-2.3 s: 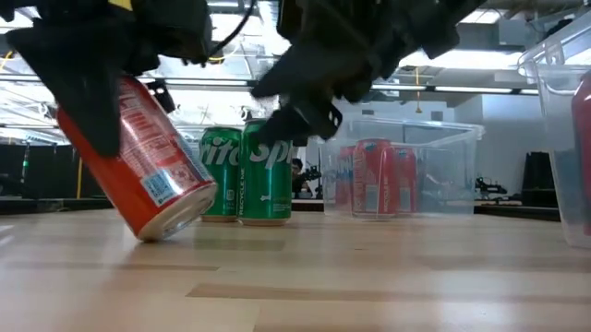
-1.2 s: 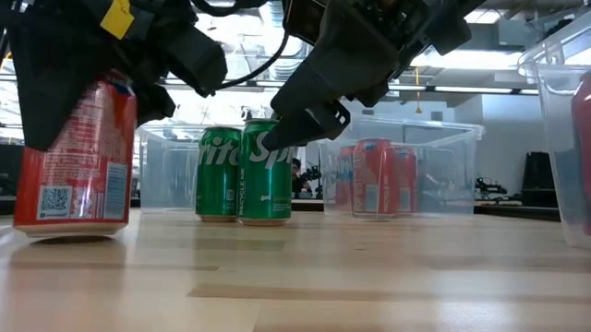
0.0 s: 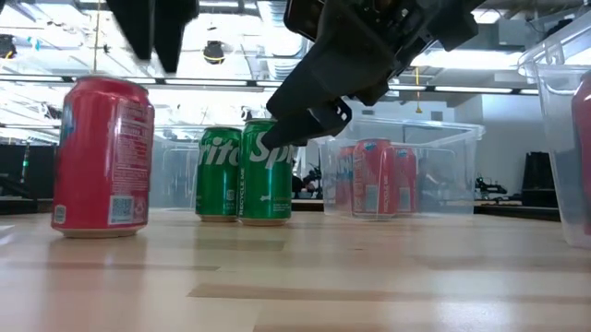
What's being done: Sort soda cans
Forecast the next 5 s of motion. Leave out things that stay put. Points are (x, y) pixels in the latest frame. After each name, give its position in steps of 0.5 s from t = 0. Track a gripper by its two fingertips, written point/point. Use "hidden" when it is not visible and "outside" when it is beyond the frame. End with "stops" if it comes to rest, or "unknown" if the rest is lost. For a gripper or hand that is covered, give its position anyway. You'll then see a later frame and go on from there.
red Fanta can: (103, 157) (106, 158) (116, 158) (129, 158) (154, 157) (184, 155) (184, 155) (240, 157) (300, 159) (352, 161) (356, 163)
left gripper: (144, 60)/(171, 73) outside outside (98, 177)/(103, 173) (126, 168)/(130, 166) (166, 153)/(168, 155) (126, 153)/(130, 151) (187, 159)/(189, 156) (255, 165)/(255, 162) (314, 170)/(313, 166) (318, 165)/(316, 162)
right gripper: (268, 107)/(262, 143) (258, 84)/(264, 129) (267, 60)/(270, 104) (283, 36)/(279, 74) (311, 28)/(295, 65) (344, 34)/(313, 75) (331, 44)/(308, 82) (342, 53)/(324, 87) (354, 63)/(341, 92) (364, 73)/(356, 97) (362, 82)/(356, 101)

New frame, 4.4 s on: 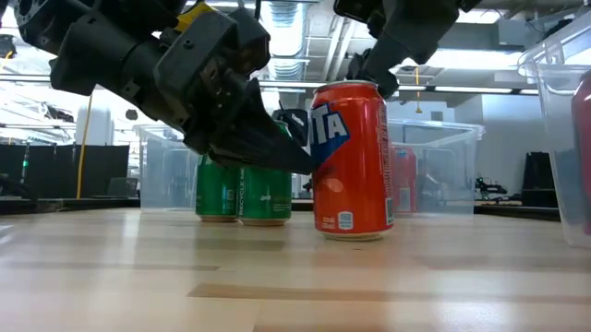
red Fanta can: (352, 160) (356, 163) (355, 164) (350, 163) (348, 162) (345, 162) (345, 164) (345, 164) (365, 124) (385, 85) (408, 66)
left gripper: (314, 171)/(312, 167) (318, 166)/(316, 162) (319, 168)/(317, 164) (319, 172)/(317, 167) (318, 177)/(317, 172) (315, 181)/(313, 176) (313, 184)/(311, 179) (311, 187)/(309, 183) (309, 189)/(308, 184) stops
right gripper: (364, 72)/(356, 96) (362, 81)/(356, 101) (346, 77)/(339, 99) (346, 80)/(330, 98) (353, 85)/(330, 98) (358, 91)/(333, 96) (349, 73)/(321, 93) (354, 135)/(332, 131) (368, 94)/(364, 94) (382, 54)/(396, 56) (403, 41)/(423, 44)

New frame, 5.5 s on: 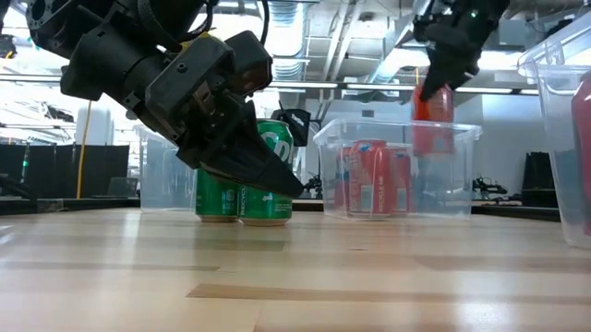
red Fanta can: (433, 120) (420, 127) (412, 153) (409, 166) (411, 170) (414, 180) stops
left gripper: (301, 196)/(303, 190) (301, 196)/(303, 190) (293, 204)/(296, 198) (292, 206)/(295, 199) (292, 206)/(295, 199) (286, 194)/(289, 189) (259, 136)/(260, 140) (232, 78)/(231, 91) (221, 101)/(220, 113) (223, 134)/(218, 136) (222, 170)/(222, 164)
right gripper: (422, 101)/(443, 100) (410, 108)/(430, 107) (399, 132)/(423, 132) (396, 143)/(425, 141) (394, 144)/(429, 143) (392, 132)/(433, 132) (401, 77)/(430, 82) (410, 22)/(427, 33) (365, 0)/(417, 22) (358, 8)/(416, 30) (359, 12)/(416, 32)

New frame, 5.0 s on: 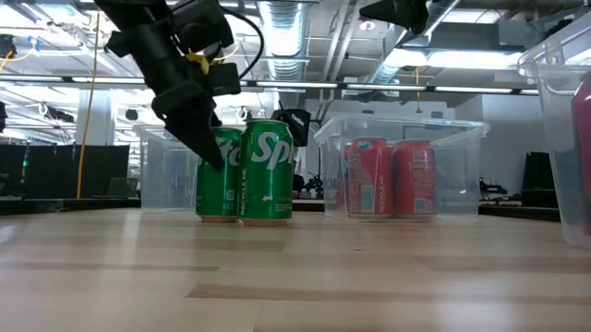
green Sprite can: (220, 174) (219, 170) (218, 161) (226, 127) (234, 92) (238, 88) (235, 127) (233, 166) (234, 172) (235, 179) (235, 180)
left gripper: (222, 170)/(222, 164) (226, 156)/(223, 151) (232, 135)/(223, 131) (240, 104)/(225, 102) (248, 73)/(228, 73) (251, 70)/(227, 71) (248, 110)/(223, 111) (244, 149)/(219, 150) (245, 135)/(223, 138) (245, 120)/(226, 125) (248, 48)/(240, 74)
right gripper: (359, 12)/(416, 32) (359, 12)/(416, 34) (359, 14)/(416, 34) (359, 15)/(416, 35) (359, 17)/(416, 36) (360, 20)/(417, 38) (360, 26)/(419, 42) (361, 31)/(420, 45) (357, 21)/(393, 44) (353, 10)/(366, 42) (352, 8)/(360, 41)

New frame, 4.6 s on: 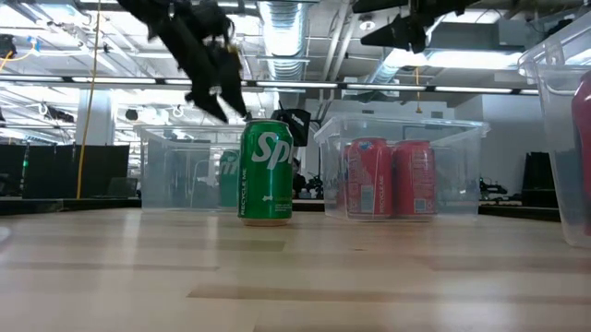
green Sprite can: (266, 172) (266, 172) (266, 172) (266, 172) (266, 172) (265, 136) (251, 80) (219, 96) (203, 134) (207, 163) (209, 177)
left gripper: (246, 117)/(227, 123) (252, 49)/(245, 75) (269, 66)/(268, 90) (279, 122)/(274, 129) (277, 144)/(270, 146) (277, 121)/(261, 120) (263, 63)/(240, 66) (234, 84)/(208, 85) (217, 124)/(190, 123) (220, 153)/(194, 151) (224, 164)/(199, 162)

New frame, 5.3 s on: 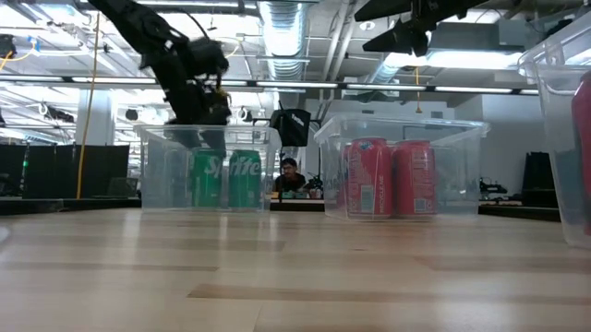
left gripper: (224, 159)/(200, 158) (208, 74)/(191, 90) (186, 37)/(150, 63) (170, 24)/(124, 56) (167, 40)/(127, 78) (164, 74)/(124, 108) (153, 72)/(121, 107) (145, 72)/(119, 107) (148, 77)/(120, 110) stops
right gripper: (354, 18)/(362, 49) (344, 18)/(350, 43) outside outside (449, 7)/(492, 53) (442, 64)/(487, 99) (451, 73)/(494, 109) (457, 82)/(499, 118) (453, 94)/(496, 118) (451, 101)/(495, 120) (451, 101)/(496, 123)

